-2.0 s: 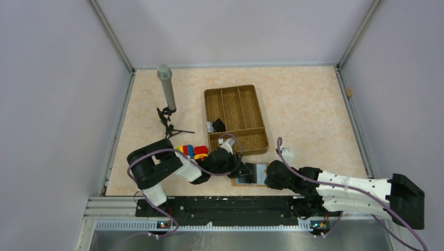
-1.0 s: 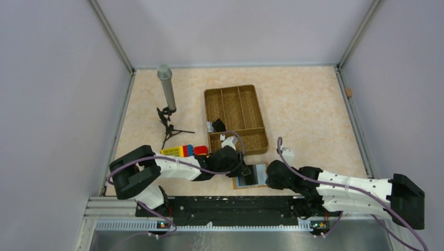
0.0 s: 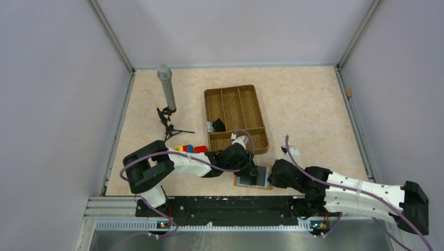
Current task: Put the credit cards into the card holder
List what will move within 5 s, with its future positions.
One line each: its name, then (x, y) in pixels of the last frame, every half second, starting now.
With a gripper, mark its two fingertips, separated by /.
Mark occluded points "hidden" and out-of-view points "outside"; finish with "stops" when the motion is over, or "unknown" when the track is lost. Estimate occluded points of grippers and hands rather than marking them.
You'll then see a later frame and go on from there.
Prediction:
black credit card: (257, 175) (259, 177) (259, 177) (261, 178) stops
robot's left gripper: (254, 173)/(259, 173) (256, 175)/(261, 175) (255, 175)/(260, 175) (257, 176)/(263, 176) (260, 177)/(266, 177) (259, 176)/(267, 177) (258, 177)/(265, 177) (258, 177)/(264, 177) (258, 178)/(264, 179) (258, 178)/(265, 179) (247, 167)/(260, 170)
robot's right gripper: (268, 178)/(270, 179) (269, 179)/(270, 179) (271, 180)/(273, 180) (270, 179)/(270, 179) (272, 180)/(272, 180) (278, 180)/(283, 182) (280, 176)/(288, 179) (279, 179)/(287, 181) (277, 182)/(278, 182) (276, 182)/(277, 182) (270, 171)/(279, 173)

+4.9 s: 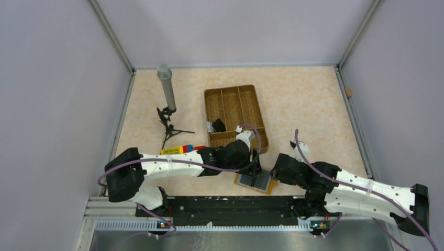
black credit card: (262, 181) (262, 180) (262, 180) (261, 180) (261, 180) (260, 179) (252, 176) stops
robot's left gripper: (249, 168)/(262, 171) (234, 171)/(245, 173) (233, 173)/(243, 174) (237, 173)/(243, 174) (238, 173)/(242, 174) (239, 173)/(243, 174) (225, 172)/(237, 173) (201, 152)/(219, 152) (170, 137)/(191, 137) stops
robot's right gripper: (271, 172)/(280, 175) (263, 176)/(269, 177) (264, 177)/(269, 179) (264, 178)/(269, 180) (261, 176)/(265, 178) (256, 171)/(260, 172) (246, 163)/(254, 164) (236, 135)/(254, 133) (213, 128)/(228, 121) (205, 131)/(218, 125) (201, 132)/(212, 126)

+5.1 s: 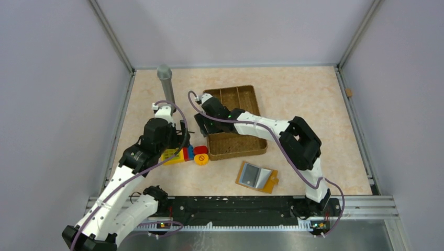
black credit card: hidden hidden (216, 127) hidden (239, 124) (239, 138) (235, 141) (235, 148) (236, 164) (236, 167) (244, 168)
robot's left gripper: (168, 135)/(188, 135) (168, 136)/(189, 136) (169, 136)/(189, 136) (171, 135)/(191, 136) (197, 138)/(210, 139) (221, 149)/(226, 149) (228, 139)/(229, 139) (231, 142)/(231, 142) (234, 159)/(234, 159) (236, 161)/(236, 161) (235, 163)/(242, 167)
robot's right gripper: (201, 132)/(211, 126) (205, 128)/(209, 126) (209, 122)/(210, 122) (225, 117)/(225, 117) (248, 127)/(248, 127) (249, 140)/(249, 140) (243, 139)/(243, 139) (241, 146)/(247, 144) (238, 161)/(240, 159) (237, 163)/(237, 163) (246, 165)/(246, 165)

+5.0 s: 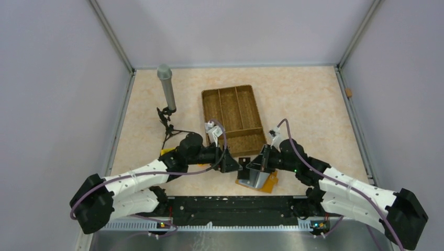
black credit card: (244, 168) (261, 175) (262, 176) (262, 177) (262, 178) (261, 178) stops
robot's left gripper: (235, 163)/(242, 167) (239, 175)/(249, 178) (241, 174)/(250, 176) (243, 173)/(248, 175) (243, 174)/(248, 175) (243, 174)/(247, 175) (244, 174)/(247, 175) stops
robot's right gripper: (247, 165)/(247, 165) (264, 172)/(264, 172) (265, 175)/(265, 175) (266, 176)/(266, 176) (267, 177)/(267, 177) (264, 177)/(264, 177) (262, 177)/(262, 177) (258, 174)/(259, 175) (258, 170)/(263, 172) (262, 173)/(265, 174) (260, 173)/(261, 174)

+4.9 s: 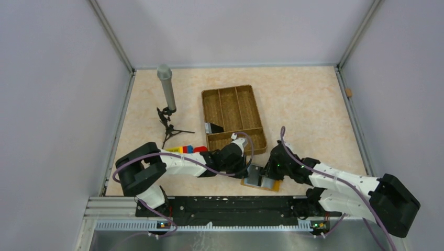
orange card holder: (262, 178) (257, 174) (254, 175) (247, 175) (245, 175) (244, 175) (242, 174) (240, 174) (242, 174) stops
black credit card: (253, 176) (249, 175) (246, 176) (239, 174) (238, 174) (237, 173) (235, 172) hidden hidden hidden hidden
black credit card: (259, 177) (251, 173) (248, 174) (241, 174) (240, 174) (239, 174) (237, 173) hidden hidden hidden hidden
robot's left gripper: (246, 175)/(249, 176) (243, 177)/(246, 178) (239, 177)/(245, 177) (229, 173)/(241, 174) (222, 173)/(237, 173) (223, 173)/(237, 171) (229, 175)/(241, 174) (231, 173)/(242, 174) (239, 171)/(251, 173) (243, 172)/(255, 175) (235, 170)/(245, 172)
robot's right gripper: (260, 174)/(261, 174) (254, 169)/(255, 170) (245, 168)/(252, 170) (249, 153)/(264, 156) (253, 175)/(267, 178) (258, 178)/(258, 178) (255, 177)/(255, 177) (243, 175)/(245, 176) (250, 170)/(260, 174) (251, 170)/(262, 174) (245, 172)/(255, 176)

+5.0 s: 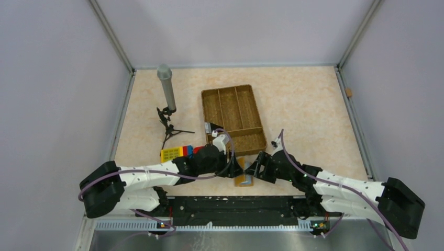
orange card holder: (243, 172) (243, 172) (244, 173) (244, 173) (243, 172) (239, 171) (233, 170) (233, 173) (231, 169) stops
robot's left gripper: (235, 170)/(244, 172) (239, 173)/(246, 174) (234, 169)/(241, 170) (230, 175)/(240, 174) (236, 176)/(241, 174) (237, 172)/(237, 172) (228, 174)/(228, 174) (228, 176)/(228, 176) (226, 171)/(226, 171) stops
robot's right gripper: (245, 172)/(255, 176) (245, 170)/(256, 174) (249, 175)/(256, 178) (250, 177)/(250, 177) (248, 177)/(249, 177) (250, 167)/(259, 169) (245, 169)/(249, 167) (240, 170)/(244, 167) (242, 176)/(244, 173) (239, 170)/(245, 165) (239, 174)/(242, 171)

